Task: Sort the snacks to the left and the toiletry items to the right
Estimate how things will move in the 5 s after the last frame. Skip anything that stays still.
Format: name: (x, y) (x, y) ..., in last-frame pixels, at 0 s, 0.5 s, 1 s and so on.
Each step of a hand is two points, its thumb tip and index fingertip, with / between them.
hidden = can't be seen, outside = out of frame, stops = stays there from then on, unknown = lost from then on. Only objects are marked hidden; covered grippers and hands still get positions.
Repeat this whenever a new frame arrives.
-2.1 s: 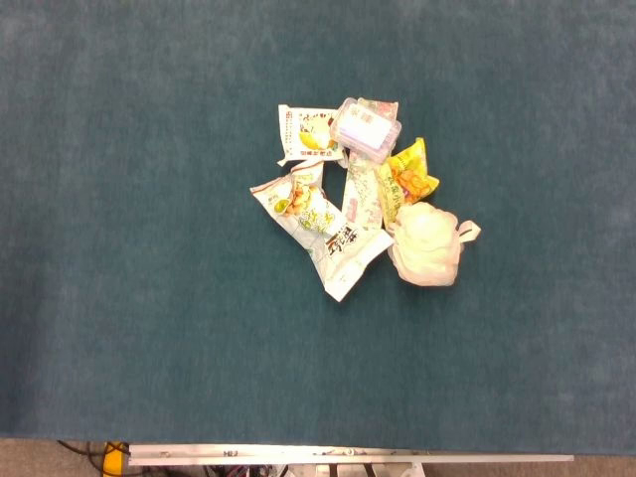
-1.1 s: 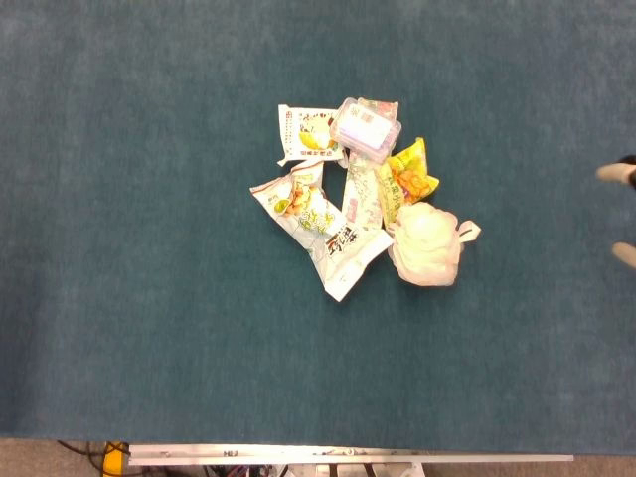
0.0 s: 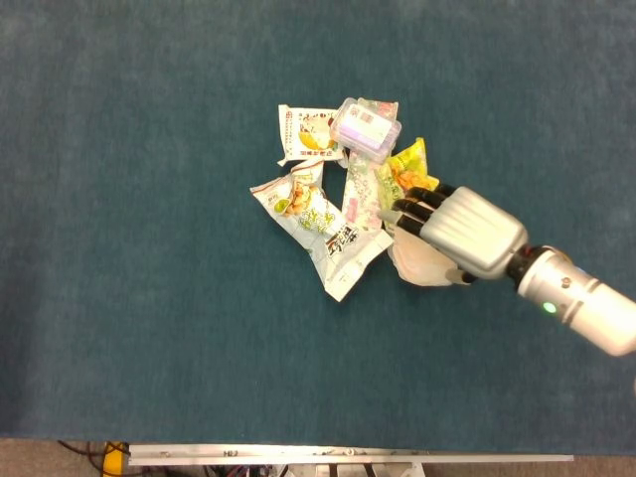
pink bath sponge: (427, 244) (439, 235) (459, 214) (472, 199) (501, 198) stops
clear plastic box with purple label: (365, 130) (365, 130) (365, 130) (365, 130) (365, 130) (365, 130) (363, 130) (365, 128) (401, 122) (478, 133) (474, 137)
right robot hand: (447, 274)/(380, 215) (463, 258)/(409, 203) (493, 229)/(457, 176) (494, 196)/(468, 140) (456, 159)/(423, 88) (403, 158)/(354, 77) (384, 162)/(335, 92) (380, 161)/(334, 99) (412, 156)/(373, 90) (492, 166)/(452, 98) (492, 173)/(446, 89)

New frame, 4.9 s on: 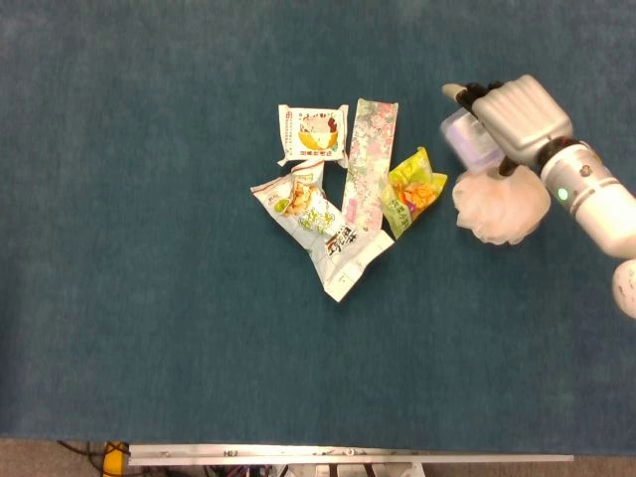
long white snack bag: (321, 228) (321, 228) (321, 228) (321, 228) (321, 228) (321, 228) (322, 253) (308, 253) (223, 243) (182, 246) (182, 246)
left robot hand: outside outside (162, 251)/(199, 182) (213, 250)/(260, 187) (253, 243)/(305, 185) (276, 236)/(327, 181) (286, 244)/(314, 204) (276, 248)/(293, 213) (190, 242)/(206, 205) (156, 231)/(194, 163) (205, 197)/(237, 122)
right robot hand: (492, 173)/(444, 89) (506, 180)/(463, 92) (540, 197)/(498, 99) (566, 215)/(529, 113) (574, 224)/(539, 123) (579, 227)/(546, 125) (587, 225)/(558, 123) (586, 222)/(558, 119) (583, 222)/(555, 119) (590, 222)/(564, 118) (574, 229)/(544, 126)

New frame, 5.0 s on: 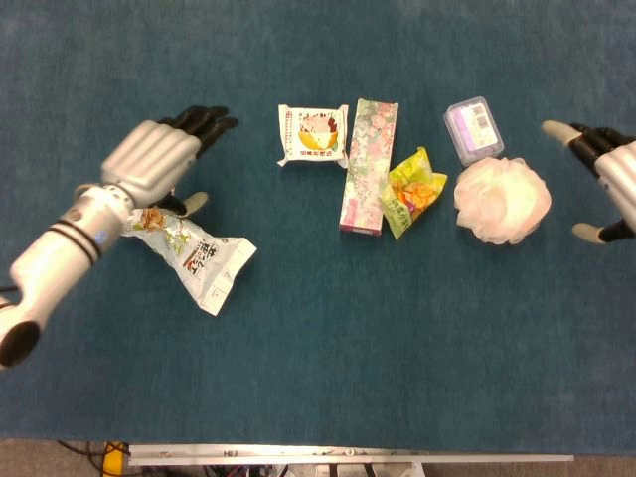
square white cake packet: (313, 135) (313, 135) (313, 135) (313, 136) (312, 140) (296, 166) (218, 188) (198, 189) stops
left robot hand: (205, 197)/(237, 122) (254, 177)/(288, 106) (272, 164)/(302, 96) (285, 170)/(312, 104) (288, 172)/(311, 113) (270, 192)/(299, 140) (189, 211)/(223, 159) (183, 207)/(221, 139) (179, 172)/(209, 88) (134, 194)/(156, 103) (129, 212)/(154, 125)
right robot hand: (574, 229)/(544, 126) (562, 236)/(527, 135) (568, 234)/(534, 132) (575, 232)/(545, 130) (583, 232)/(555, 128) (583, 234)/(556, 129) (575, 240)/(546, 135) (581, 238)/(554, 133) (544, 234)/(500, 140) (468, 228)/(402, 151) (448, 223)/(388, 149)

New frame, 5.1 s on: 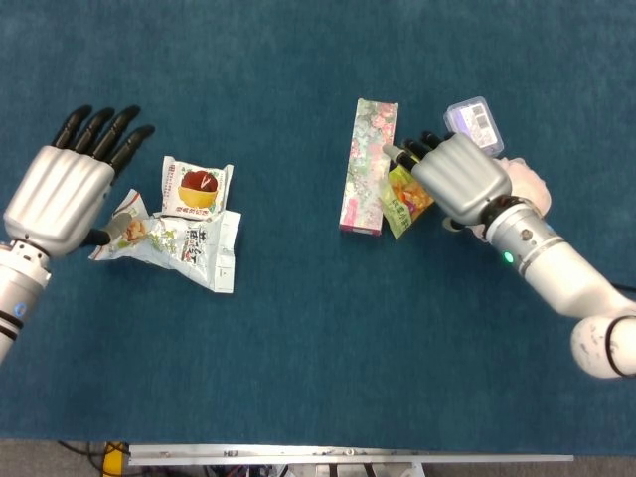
yellow snack bag: (410, 193) (410, 196) (411, 211) (406, 225) (406, 224) (405, 224) (406, 220) (405, 225) (413, 237) (390, 239) (330, 231)
long floral box: (369, 166) (369, 166) (368, 170) (361, 193) stops
left robot hand: (128, 216)/(153, 129) (127, 231)/(157, 146) (127, 236)/(157, 153) (126, 244)/(159, 163) (127, 247)/(160, 167) (123, 251)/(156, 171) (124, 254)/(156, 174) (123, 258)/(154, 177) (127, 261)/(159, 180) (126, 263)/(159, 182) (121, 265)/(153, 183)
right robot hand: (444, 223)/(386, 148) (440, 229)/(387, 156) (430, 240)/(381, 178) (425, 256)/(374, 200) (445, 277)/(391, 225) (444, 273)/(389, 225) (436, 254)/(386, 203) (434, 258)/(381, 210) (435, 265)/(387, 220) (412, 267)/(363, 219) (353, 258)/(304, 206)

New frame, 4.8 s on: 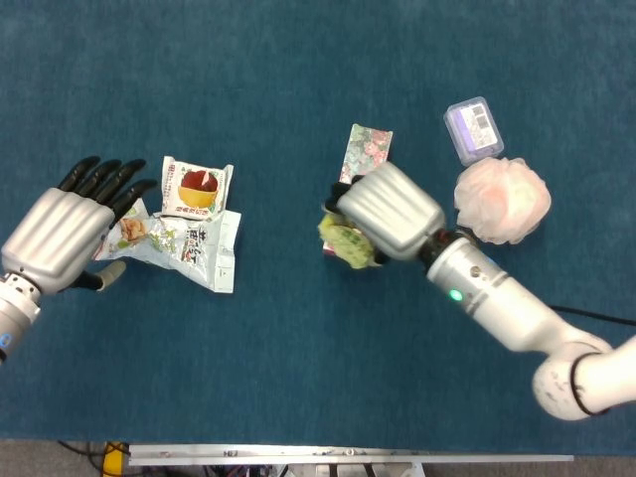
pink bath sponge: (502, 200) (502, 200) (502, 200) (502, 200) (502, 200) (502, 200) (502, 200) (522, 194) (536, 188) stops
yellow snack bag: (352, 234) (298, 227) (269, 241) (274, 251) stops
long floral box: (358, 193) (358, 193) (358, 193) (358, 193) (358, 193) (358, 193) (394, 198) (445, 195) (466, 193) stops
left robot hand: (123, 264)/(156, 183) (118, 266)/(149, 184) (117, 265)/(148, 182) (117, 265)/(148, 182) (113, 266)/(143, 183) (110, 266)/(140, 183) (119, 268)/(150, 185) (132, 271)/(166, 189) (138, 270)/(173, 189) (106, 249)/(128, 163) (46, 232)/(43, 142)
right robot hand: (376, 260)/(326, 209) (319, 254)/(270, 203) (300, 255)/(236, 196) (327, 236)/(258, 167) (333, 245)/(273, 174) (341, 253)/(291, 179) (383, 264)/(336, 188) (440, 270)/(394, 192) (449, 263)/(406, 182) (497, 217)/(456, 123) outside

